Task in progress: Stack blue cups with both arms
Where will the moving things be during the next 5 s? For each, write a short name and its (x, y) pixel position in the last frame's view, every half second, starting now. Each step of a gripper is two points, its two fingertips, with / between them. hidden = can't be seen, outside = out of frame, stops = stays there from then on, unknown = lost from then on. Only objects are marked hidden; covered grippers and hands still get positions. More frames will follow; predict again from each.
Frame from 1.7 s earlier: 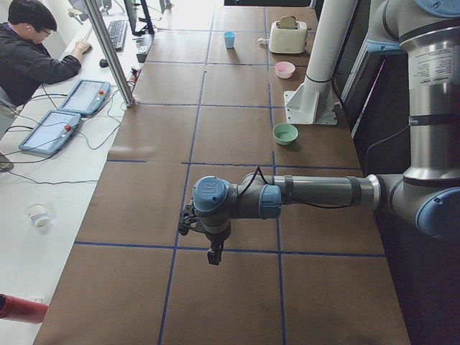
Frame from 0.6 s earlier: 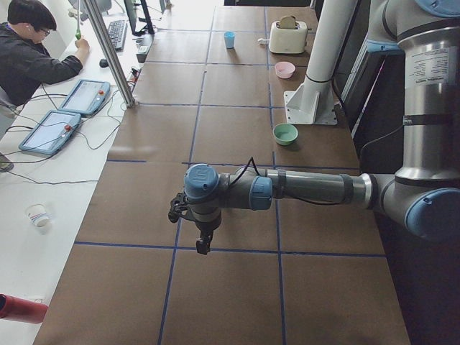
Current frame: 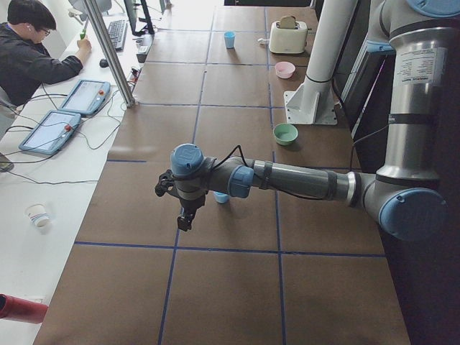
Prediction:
light blue cup: (221, 192) (221, 192) (221, 192) (221, 192) (221, 192) (215, 167) (209, 138) (211, 120) (219, 112) (227, 104) (230, 101)
robot's left gripper: (190, 228)/(202, 206) (204, 211)/(211, 191) (217, 211)/(220, 191) (222, 210)/(223, 192) (223, 202)/(223, 198) (222, 192)/(222, 191) (206, 152)/(206, 151) (218, 113)/(218, 112) (229, 103)/(229, 102) (231, 106)/(230, 102) (228, 102)/(229, 90)

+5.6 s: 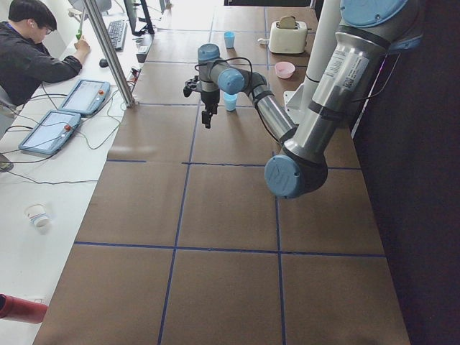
light blue cup: (229, 40) (229, 40) (229, 40) (229, 40) (229, 40) (229, 40) (229, 40) (229, 40) (227, 40) (221, 41) (215, 43)
robot's left gripper: (209, 126)/(215, 113) (190, 183)/(200, 165) (204, 236)/(212, 211) (209, 244)/(217, 219) (209, 243)/(217, 217) (209, 242)/(217, 217) (208, 241)/(216, 216) (208, 241)/(216, 216) (209, 243)/(216, 217) stops
robot's right gripper: (228, 6)/(226, 1) (228, 9)/(225, 4) (226, 12)/(224, 6) (227, 23)/(226, 18) (228, 30)/(227, 24) (227, 32)/(225, 27) (228, 38)/(226, 32) (228, 40)/(227, 36) (226, 38)/(226, 38) (217, 38)/(217, 38) (213, 41)/(213, 41)

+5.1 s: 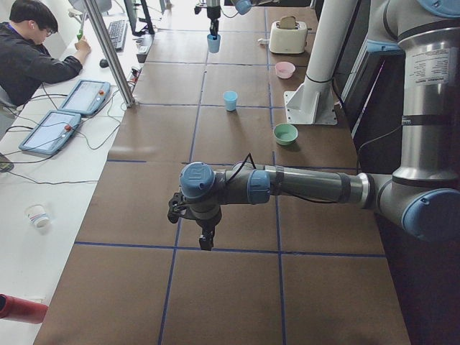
light blue cup: (213, 43) (219, 59) (225, 76) (228, 87) (229, 93) (230, 98) stops
robot's left gripper: (211, 245)/(217, 219) (211, 245)/(216, 219) (211, 245)/(216, 219) (211, 244)/(216, 219) (211, 244)/(216, 219) (211, 245)/(216, 219) (212, 249)/(216, 223) (210, 251)/(216, 226) (222, 261)/(227, 234) (227, 262)/(231, 236) (230, 265)/(234, 238)
robot's right gripper: (214, 45)/(214, 45) (222, 68)/(223, 68) (227, 81)/(228, 81) (229, 84)/(230, 83) (230, 86)/(231, 83) (224, 82)/(228, 75) (207, 54)/(210, 47) (210, 24)/(209, 18) (230, 7)/(228, 2) (239, 6)/(238, 0) (239, 6)/(238, 1)

